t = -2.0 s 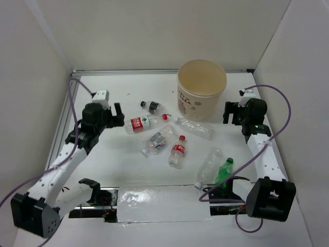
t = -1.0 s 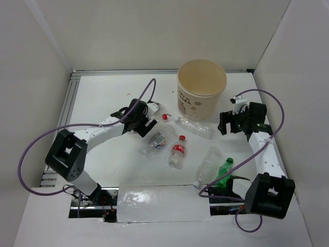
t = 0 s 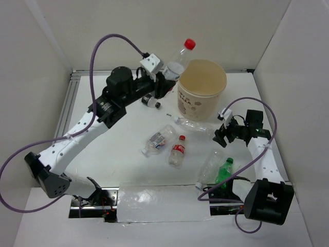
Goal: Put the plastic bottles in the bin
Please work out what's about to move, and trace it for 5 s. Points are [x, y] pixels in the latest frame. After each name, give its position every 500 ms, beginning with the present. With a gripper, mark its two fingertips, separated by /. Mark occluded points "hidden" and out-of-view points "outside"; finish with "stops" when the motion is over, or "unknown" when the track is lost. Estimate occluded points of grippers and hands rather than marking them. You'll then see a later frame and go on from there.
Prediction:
large clear bottle with red label: [176, 67] [200, 77] hidden hidden hidden hidden hidden hidden hidden hidden hidden
clear bottle with white cap: [194, 128] [194, 128] [194, 128] [193, 127] [187, 120] [191, 100] [204, 70] [203, 78] [202, 84] [203, 83] hidden
clear bottle with blue and orange label: [159, 140] [159, 140] [159, 140] [159, 140] [159, 140] [159, 140] [159, 140] [159, 140] [161, 137] [169, 120] [200, 85]
robot's left gripper: [169, 76]/[176, 83] [200, 74]/[214, 83] [180, 75]/[196, 86] [141, 129]/[156, 137] [143, 133]/[157, 141] [145, 137]/[159, 146] [149, 136]/[162, 145] [153, 134]/[165, 145] [159, 130]/[168, 139] [165, 125]/[170, 132] [200, 64]/[207, 72]
robot's right gripper: [213, 138]/[221, 127] [212, 140]/[220, 127] [204, 139]/[209, 126] [203, 136]/[207, 125] [201, 133]/[204, 120] [204, 114]/[209, 100] [217, 88]/[225, 74] [218, 90]/[227, 73] [214, 95]/[225, 78] [207, 125]/[209, 120] [204, 136]/[214, 125]

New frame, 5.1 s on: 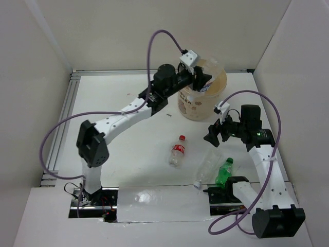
clear bottle with blue and orange label: [206, 78] [210, 72] [199, 87] hidden hidden hidden hidden hidden hidden hidden hidden
small cola bottle with red cap: [177, 152] [177, 152] [177, 152] [177, 152] [177, 151] [171, 133] [170, 92] [202, 88] [194, 87] stops
small bottle with black label: hidden hidden [150, 100] [150, 100] [150, 100] [150, 100] [150, 100] [150, 100] [149, 100] [147, 104] [159, 100]
robot's left gripper: [204, 69]/[211, 76] [208, 58]/[215, 62] [200, 58]/[216, 63] [152, 92]/[169, 98] [122, 140]/[138, 140] [122, 142]/[137, 136] [127, 119]/[136, 106] [141, 102]/[149, 89] [147, 101]/[157, 89] [145, 107]/[152, 100] [149, 105]/[158, 103]
robot's right gripper: [204, 137]/[214, 125] [205, 140]/[215, 128] [204, 142]/[213, 127] [200, 153]/[195, 136] [183, 162]/[170, 151] [169, 150]/[163, 142] [167, 80]/[172, 68] [191, 77]/[203, 65] [206, 96]/[220, 83] [209, 107]/[219, 95] [210, 133]/[213, 121]

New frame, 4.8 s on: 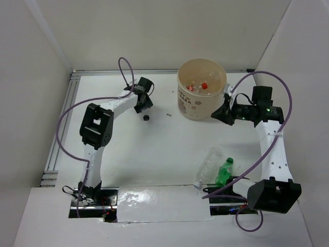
small bottle with black label: [144, 108] [185, 86] [203, 79] hidden hidden hidden hidden hidden hidden hidden hidden
clear bottle with blue and white cap: [208, 167] [208, 167] [209, 167] [210, 168] [201, 129] [191, 85] [199, 81] [195, 85] stops
green bottle: [224, 173] [224, 173] [226, 174] [232, 176] [235, 177] [235, 177] [235, 177] [235, 177] [235, 177] [233, 176] [229, 173]
robot's left gripper: [142, 111]/[149, 107] [183, 64]/[192, 66] [200, 72]/[216, 77] [161, 82]/[179, 88] [141, 141]/[156, 147] [155, 147]/[169, 156] [170, 145]/[182, 157] [178, 151]/[188, 165] [180, 151]/[188, 166] [179, 152]/[187, 167] [176, 152]/[185, 166]
robot's right gripper: [211, 116]/[211, 115] [212, 147]/[211, 132] [216, 159]/[210, 142] [217, 174]/[209, 159] [203, 137]/[201, 127] [190, 83]/[197, 71] [213, 89]/[220, 75] [235, 152]/[238, 138] [244, 170]/[243, 154] [243, 178]/[237, 165] [236, 174]/[230, 161]

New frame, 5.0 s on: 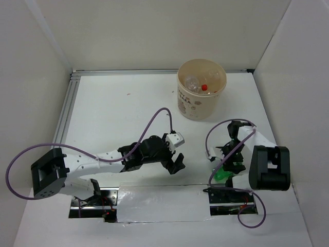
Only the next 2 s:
green bottle: [229, 172] [213, 154] [203, 122] [201, 76] [210, 85]
robot's left gripper: [176, 152]/[185, 166] [170, 148]/[181, 162] [159, 141]/[172, 154] [154, 139]/[168, 151] [152, 138]/[167, 148]
robot's right gripper: [236, 174]/[230, 160] [216, 162]/[214, 153] [201, 126]/[200, 114] [195, 81]/[202, 70] [207, 78]/[221, 69]

